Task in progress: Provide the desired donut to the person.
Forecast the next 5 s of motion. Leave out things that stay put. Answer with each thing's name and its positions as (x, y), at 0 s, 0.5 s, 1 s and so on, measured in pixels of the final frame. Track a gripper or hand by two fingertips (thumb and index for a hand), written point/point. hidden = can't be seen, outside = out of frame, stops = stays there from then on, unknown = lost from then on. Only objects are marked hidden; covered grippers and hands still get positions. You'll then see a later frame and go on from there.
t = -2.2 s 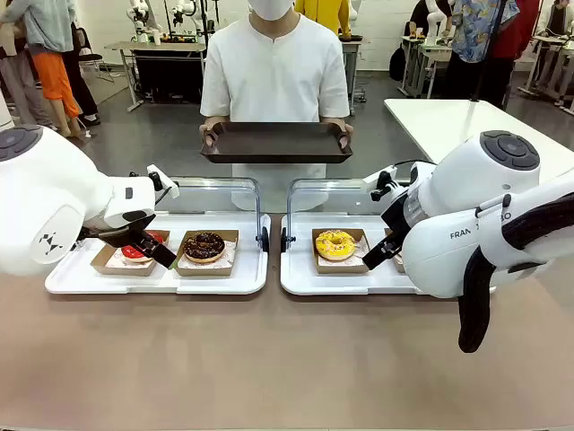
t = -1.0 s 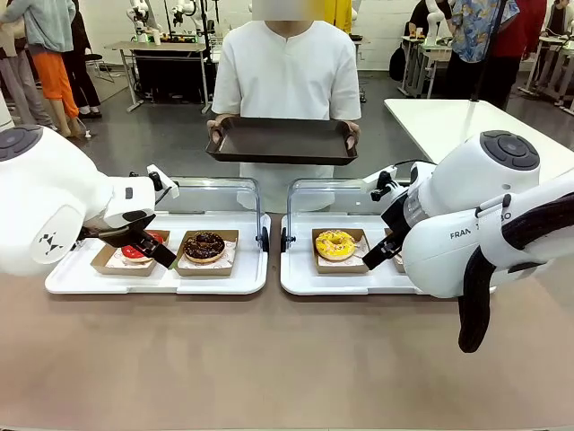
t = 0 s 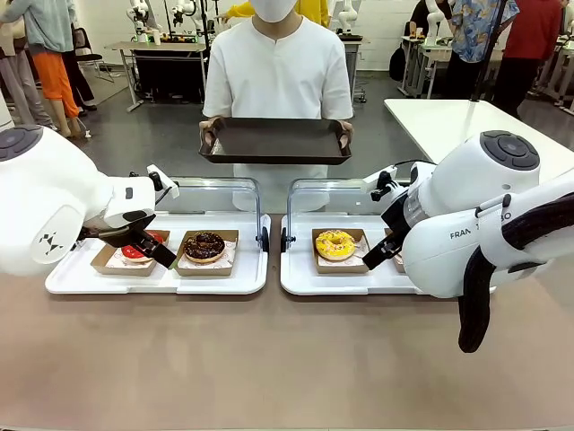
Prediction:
black serving tray: (275, 141) (281, 139) (284, 138) (287, 138) (291, 138) (284, 138) (282, 138) stops
hand on the left: (209, 143)/(206, 146) (215, 140)/(212, 144) (218, 139)/(215, 143) (221, 140)/(218, 144) (224, 141)/(221, 145) (218, 140)/(214, 144) (215, 139)/(212, 143) (213, 139)/(210, 142) (211, 138)/(208, 142) (210, 138)/(206, 142) (203, 134)/(196, 136)
hand on the right: (343, 145)/(347, 149) (349, 145)/(352, 148) (352, 144)/(356, 147) (355, 144)/(359, 148) (358, 145)/(362, 148) (352, 144)/(356, 147) stops
robot's left gripper: (172, 265)/(144, 246) (153, 225)/(124, 201) (123, 196)/(93, 168) (121, 195)/(92, 167) (128, 190)/(100, 167) (78, 145)/(92, 149) (17, 126)/(52, 129) (2, 134)/(36, 129) outside/(9, 129) outside outside
robot's right gripper: (397, 244)/(367, 264) (410, 205)/(377, 228) (446, 198)/(410, 227) (448, 195)/(412, 225) (453, 189)/(417, 218) (489, 167)/(489, 192) (531, 146)/(560, 167) (552, 144)/(572, 158) (568, 155)/outside (567, 161)/outside (561, 162)/outside

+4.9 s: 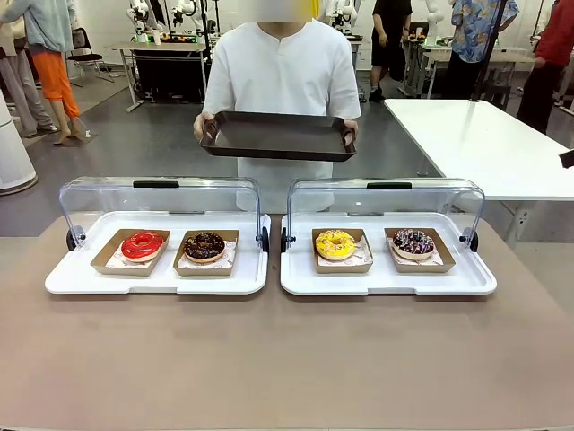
hand on the left: (209, 137)/(202, 141) (181, 119)/(171, 119) (135, 101)/(125, 104) (113, 123)/(106, 143) (118, 143)/(114, 170) (114, 142)/(110, 170) (111, 144)/(107, 171) (113, 143)/(110, 170) (117, 142)/(113, 170) stops
hand on the right: (347, 144)/(352, 147) (350, 144)/(354, 148) (353, 143)/(356, 146) (354, 137)/(353, 142) (350, 134)/(348, 139) (343, 131)/(343, 136) (340, 133)/(340, 139) (344, 137)/(343, 142) (350, 139)/(350, 144) stops

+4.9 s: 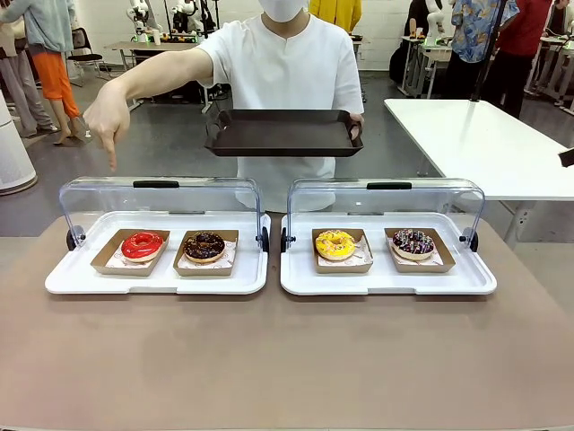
robot's left gripper: outside outside/(1, 159) (25, 244)/(63, 210) (48, 269)/(80, 234) (49, 269)/(81, 234) (65, 289)/(95, 257) (82, 284)/(106, 254) (89, 279)/(111, 250) (92, 283)/(114, 255) (97, 284)/(115, 259) (100, 282)/(113, 263)

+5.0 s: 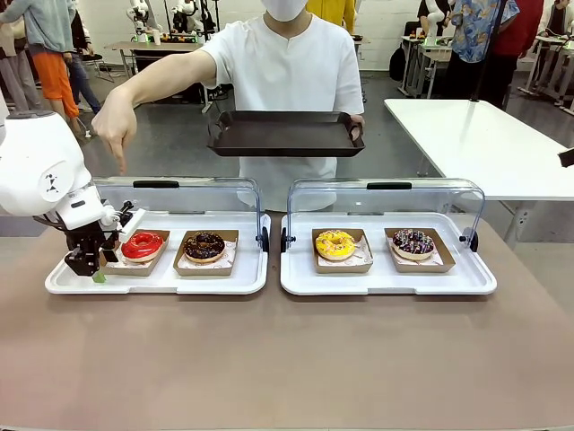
red donut in cardboard box: (131, 251) (131, 251) (131, 251) (106, 241) (58, 219) (66, 176) (72, 168) (74, 166) (74, 166) (74, 166) (84, 151)
black serving tray: (286, 134) (285, 134) (284, 133) (286, 136) (282, 140) (278, 137) (277, 138) (272, 146) (266, 155) (261, 163) (259, 165)
hand on the left: (126, 147)/(123, 176) (126, 147)/(125, 176) (126, 147)/(124, 175) (142, 126)/(132, 127) (211, 140)/(202, 142) (208, 137)/(202, 140) (207, 137)/(200, 139) (199, 143)/(192, 146) (190, 152)/(181, 154) (182, 159)/(173, 161) (179, 160)/(170, 162)
hand on the right: (354, 139)/(355, 145) (353, 139)/(354, 145) (353, 138)/(354, 144) (354, 141)/(355, 145) (351, 144)/(354, 147) (348, 142)/(352, 145) (348, 142)/(352, 146) (349, 150)/(353, 153) (349, 161)/(355, 161) (349, 170)/(356, 169) (347, 173)/(353, 171)
robot's left gripper: (100, 282)/(113, 263) (106, 276)/(109, 271) (107, 271)/(107, 271) (74, 252)/(74, 252) (13, 229)/(14, 229) (19, 190)/(19, 189) (32, 175)/(32, 175) (31, 174)/(32, 173) (31, 174)/(32, 173) (31, 174)/(32, 173) (34, 160)/(34, 159)

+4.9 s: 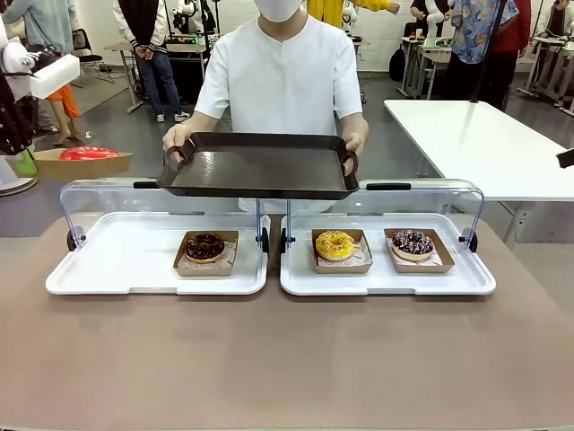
red donut in cardboard box: (74, 163) (122, 100) (192, 121) (207, 136) (209, 145) (210, 151) (210, 156) stops
robot's left gripper: (32, 169)/(32, 169) (78, 110)/(78, 109) (169, 126)/(169, 126) (184, 141)/(185, 140) (189, 150)/(189, 150) (189, 156)/(189, 156) (184, 164)/(193, 150) (183, 163)/(195, 146) (181, 163)/(195, 143) (180, 159)/(194, 139) (135, 161)/(158, 139)

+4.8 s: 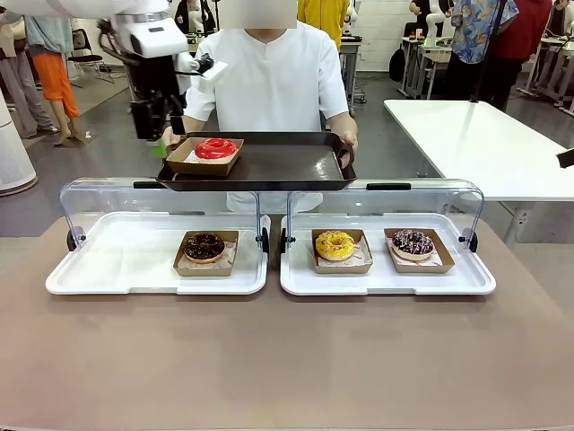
red donut in cardboard box: (205, 156) (208, 151) (210, 147) (219, 141) (231, 137) (231, 140) (231, 141) (231, 140) (229, 138) (224, 136) (221, 135)
black serving tray: (257, 162) (258, 157) (260, 152) (266, 146) (273, 143) (272, 145) (272, 145) (273, 145) (271, 141) (266, 138) (262, 139)
hand on the left: (176, 155)/(169, 158) (178, 151)/(171, 154) (180, 146)/(172, 149) (190, 141)/(183, 145) (202, 138)/(197, 143) (204, 139)/(200, 145) (204, 140)/(199, 145) (204, 140)/(200, 145) (203, 137)/(200, 143) (200, 130)/(199, 140) (198, 125)/(197, 139)
hand on the right: (343, 166)/(350, 166) (343, 161)/(349, 162) (343, 156)/(348, 157) (342, 150)/(347, 152) (341, 145)/(346, 148) (338, 149)/(343, 152) (338, 149)/(343, 152) (340, 149)/(344, 152) (357, 127)/(365, 127) (355, 119)/(360, 129) (338, 136)/(338, 161)
robot's left gripper: (159, 157)/(179, 136) (93, 177)/(122, 151) (65, 204)/(95, 176) (67, 202)/(97, 174) (54, 200)/(75, 174) (16, 175)/(37, 151) (9, 196)/(31, 168) stops

